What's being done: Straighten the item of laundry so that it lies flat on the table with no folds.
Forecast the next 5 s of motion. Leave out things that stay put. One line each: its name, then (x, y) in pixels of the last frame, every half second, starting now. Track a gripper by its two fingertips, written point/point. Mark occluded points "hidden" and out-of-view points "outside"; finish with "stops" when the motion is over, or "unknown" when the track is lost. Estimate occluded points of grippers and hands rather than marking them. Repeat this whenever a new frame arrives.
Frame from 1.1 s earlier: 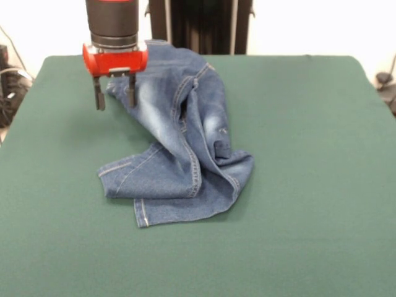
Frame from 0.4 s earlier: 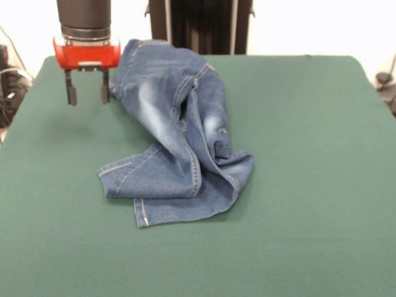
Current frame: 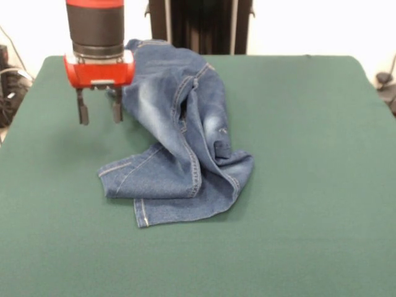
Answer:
gripper: (118, 123)/(94, 125) (137, 148)/(113, 151) (140, 167)/(115, 170) (130, 183)/(116, 184) (121, 190)/(121, 190) (122, 191)/(117, 192) (129, 194)/(103, 197) (129, 203)/(106, 206) (116, 208)/(116, 208) (110, 211)/(110, 211) (119, 211)/(91, 214)

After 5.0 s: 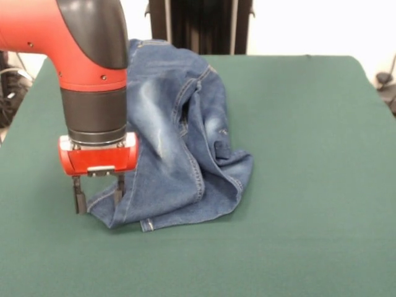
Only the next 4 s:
blue denim jeans: (172, 140) (172, 141) (171, 143) (169, 145) (168, 146) (167, 146) (165, 147) (161, 155) (160, 167)
gripper: (119, 211)/(91, 214) (129, 215)/(100, 218) (132, 233)/(103, 237) (122, 246)/(106, 248) (116, 251)/(116, 251) (113, 248)/(113, 248) (104, 247)/(104, 247) (102, 266)/(102, 266) (112, 275)/(112, 275)

